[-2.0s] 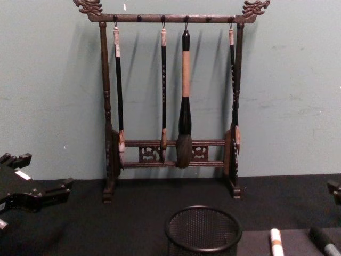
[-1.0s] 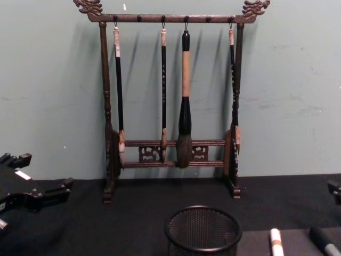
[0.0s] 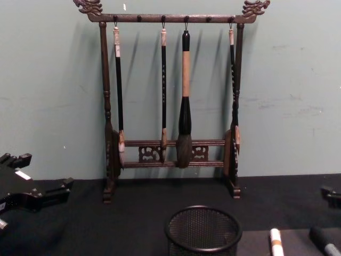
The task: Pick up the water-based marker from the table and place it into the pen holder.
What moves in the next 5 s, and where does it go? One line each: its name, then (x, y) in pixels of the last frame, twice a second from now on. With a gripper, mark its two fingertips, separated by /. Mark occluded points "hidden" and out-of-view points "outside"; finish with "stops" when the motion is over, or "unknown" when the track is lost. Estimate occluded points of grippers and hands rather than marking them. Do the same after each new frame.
white marker with gold band: (277, 244) (277, 244) (277, 244) (277, 244) (277, 244) (277, 244) (277, 244) (277, 244) (274, 245) (270, 246) (266, 246)
robot's right gripper: (330, 195)/outside (299, 202)/(338, 186) (277, 223)/(315, 206) (267, 244)/(305, 225) (263, 254)/(301, 235) outside/(300, 242) outside/(300, 245) outside/(298, 246) outside/(298, 246) outside/(290, 249) (276, 255)/(283, 252)

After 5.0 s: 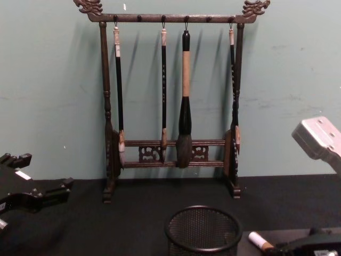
white marker with gold band: (266, 246) (259, 212) (250, 168) (234, 137) (203, 158) (192, 178) (188, 190) (189, 201) (196, 217) stops
robot's right gripper: (276, 255)/(283, 252) (274, 240)/(281, 237) (264, 158)/(272, 156) (222, 120)/(230, 118) (189, 142)/(197, 140) (180, 163)/(188, 160) (178, 171)/(186, 169) (173, 172)/(189, 167) (162, 175)/(198, 163) (207, 122)/(247, 113) (288, 167)/(330, 156)

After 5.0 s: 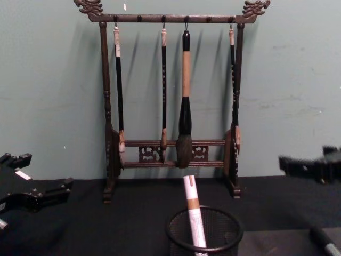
silver marker with black cap: (326, 244) (326, 244) (326, 244) (326, 244) (326, 244) (326, 244) (326, 244) (324, 244) (322, 245) (319, 246) (315, 228)
robot's right gripper: (288, 167)/(330, 156) (311, 227)/outside (317, 246)/outside (313, 251)/outside (312, 253)/outside (309, 255)/outside outside outside (315, 255)/outside (327, 253)/(336, 250) (321, 242)/(330, 239)

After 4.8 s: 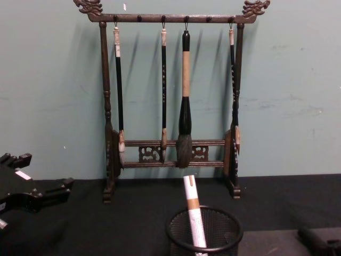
white marker with gold band: (196, 217) (196, 217) (196, 217) (196, 217) (196, 217) (198, 217) (202, 217) (204, 217) (206, 217) stops
silver marker with black cap: (318, 246) (312, 202) (261, 137) (235, 156) (210, 174) (196, 195) (190, 216) (188, 224) (191, 223) (193, 223) (194, 222)
robot's right gripper: (327, 253)/(336, 250) (305, 198)/(314, 196) (256, 127)/(264, 125) (209, 137)/(217, 135) (196, 163)/(204, 160) (191, 174)/(199, 172) (190, 174)/(200, 171) (179, 176)/(206, 167) (198, 129)/(236, 120) (290, 144)/(333, 136) (311, 207)/outside

